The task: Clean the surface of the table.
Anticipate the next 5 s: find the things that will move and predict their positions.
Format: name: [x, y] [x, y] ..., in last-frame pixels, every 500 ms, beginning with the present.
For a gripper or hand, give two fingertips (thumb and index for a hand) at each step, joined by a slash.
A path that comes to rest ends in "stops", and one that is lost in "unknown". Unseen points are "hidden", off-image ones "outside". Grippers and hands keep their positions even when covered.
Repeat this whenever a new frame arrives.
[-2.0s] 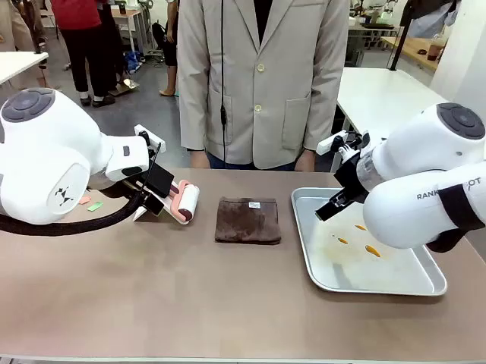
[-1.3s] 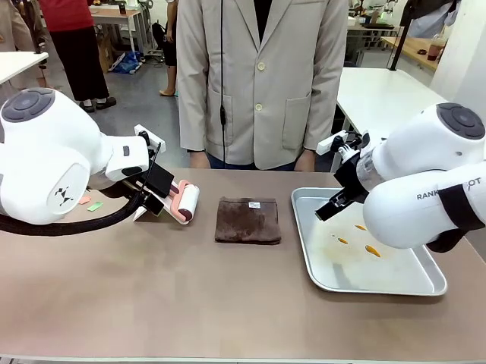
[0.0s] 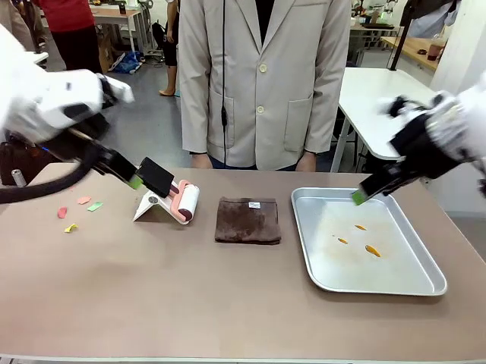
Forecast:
hand on the left: [210, 174]/[204, 183] [212, 174]/[205, 183] [211, 173]/[204, 181] [209, 171]/[202, 179] [208, 170]/[202, 179] [209, 170]/[202, 178] [209, 169]/[202, 177] [210, 167]/[203, 176] stops
robot's left gripper: [139, 188]/[111, 173] [41, 156]/[29, 159] outside outside outside outside [50, 132]/[41, 149] [94, 125]/[80, 138] [122, 139]/[105, 151] [143, 152]/[126, 162] [150, 157]/[130, 167]
robot's right gripper: [379, 193]/[353, 200] [476, 185]/[472, 166] outside outside outside outside outside [359, 163]/[331, 155] [291, 192]/[258, 190] [280, 207]/[246, 198] [277, 207]/[244, 195]

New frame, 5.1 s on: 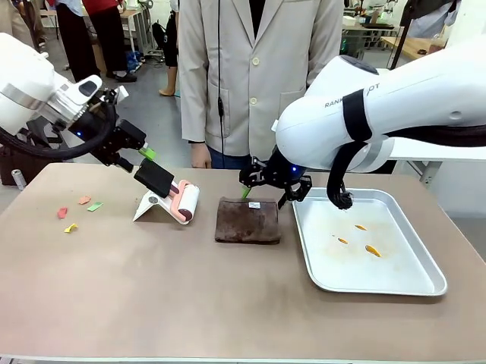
robot's left gripper: [154, 159]/[134, 170] [164, 170]/[143, 183] [166, 171]/[145, 184] [170, 170]/[148, 183] [170, 171]/[148, 184] stops
robot's right gripper: [277, 207]/[244, 195] [280, 207]/[248, 194] [280, 208]/[247, 195] [280, 208]/[247, 195] [280, 209]/[247, 196] [283, 217]/[251, 207] [283, 217]/[251, 210] [282, 220]/[250, 215] stops

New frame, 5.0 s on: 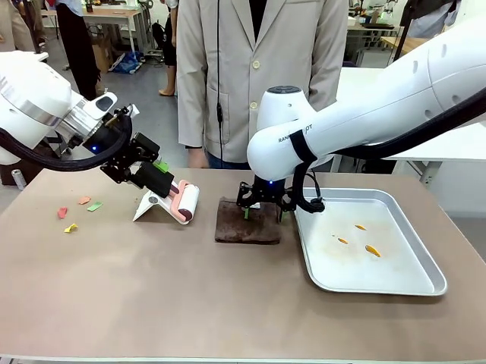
pink lint roller with black handle: [169, 190] [169, 190] [169, 190] [170, 190] [171, 186] [161, 172] [138, 145] [85, 132] [17, 152] [0, 173] [1, 179]
brown cloth: [248, 221] [248, 221] [248, 221] [250, 221] [251, 221] [246, 216] [231, 202] [241, 199] [329, 211] [411, 199] [410, 196]
robot's left gripper: [167, 172]/[145, 186] [168, 172]/[146, 187] [164, 179]/[155, 186] [161, 182]/[158, 184] [161, 178]/[156, 181] [160, 169]/[155, 172] [136, 137]/[133, 142] [47, 126]/[48, 132] outside outside outside
robot's right gripper: [279, 220]/[247, 216] [280, 221]/[248, 216] [266, 223]/[262, 222] [264, 220]/[259, 219] [263, 220]/[258, 219] [260, 218]/[256, 217] [244, 199]/[241, 196] [250, 189]/[250, 185] [357, 194]/[358, 189] [423, 187]/[424, 182] [423, 185]/[425, 180]

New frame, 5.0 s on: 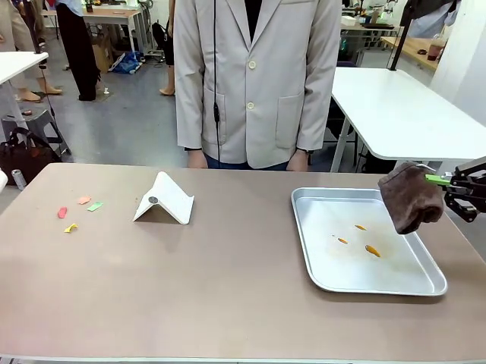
pink lint roller with black handle: [1, 179] [1, 179] [1, 179] [1, 179] [1, 179] [1, 183] [3, 193] [4, 199] [2, 195] [4, 190] [11, 194]
hand on the left: [207, 171]/[200, 179] [203, 170]/[196, 179] [194, 162]/[186, 170] [158, 134]/[140, 140] [133, 154]/[102, 163] [135, 154]/[105, 163] [136, 153]/[107, 162] stops

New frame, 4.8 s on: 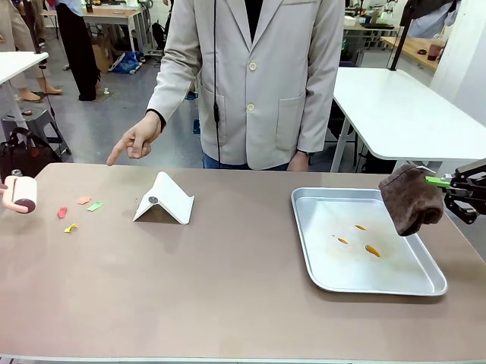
pink lint roller with black handle: [8, 192] [16, 197] [24, 202] [31, 203] [44, 202] [64, 200] [80, 197] [92, 195] [75, 172] [26, 150] [12, 160]
red paper scrap: [62, 212] [62, 212] [62, 212] hidden hidden [100, 195] hidden hidden hidden hidden hidden
peach paper scrap: [84, 200] [84, 200] [84, 200] [84, 200] [84, 200] hidden hidden [122, 182] [108, 158] [58, 126] [37, 131]
green paper scrap: [95, 206] [95, 206] [95, 206] [95, 206] [95, 206] hidden hidden [112, 192] [95, 169] [41, 140] hidden
hand on the left: [136, 155]/[109, 165] [138, 155]/[111, 164] [140, 155]/[114, 163] [169, 160]/[156, 166] [195, 171]/[189, 179] [197, 175]/[190, 182] [197, 174]/[191, 182] [205, 172]/[199, 180] [215, 172]/[209, 180] [220, 169]/[213, 177] [216, 171]/[209, 180]
hand on the right: [288, 174]/[294, 182] [285, 173]/[291, 182] [283, 173]/[289, 181] [279, 172]/[286, 181] [282, 171]/[288, 180] [286, 172]/[292, 181] [286, 173]/[293, 182] [290, 175]/[296, 183] [298, 176]/[304, 184] [305, 177]/[311, 185] [299, 177]/[305, 186]
robot's left gripper: outside outside outside [4, 198]/[1, 203] [23, 199]/[20, 204] [44, 198]/[40, 203] [64, 197]/[60, 201] [77, 194]/[74, 199] [63, 177]/[61, 183] outside outside

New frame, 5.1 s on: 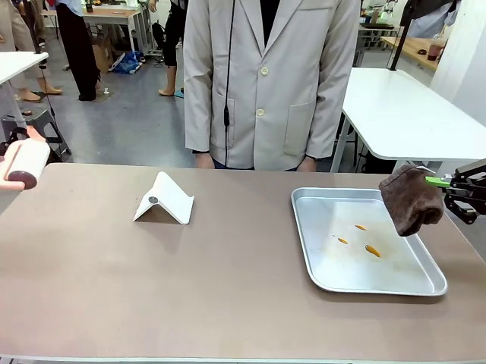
brown cloth: [411, 198] [411, 198] [411, 198] [411, 198] [410, 199] [408, 207] [404, 220] [401, 230] [387, 234] [371, 238] [356, 240]
robot's right gripper: [424, 187]/[425, 182] [424, 187]/[425, 182] [424, 187]/[425, 182] [424, 187]/[425, 182] [424, 187]/[425, 182] [414, 198]/[413, 194] [407, 207]/[404, 205] [405, 219]/[401, 217] [377, 229]/[373, 226] [356, 234]/[352, 232] [337, 236]/[334, 234]

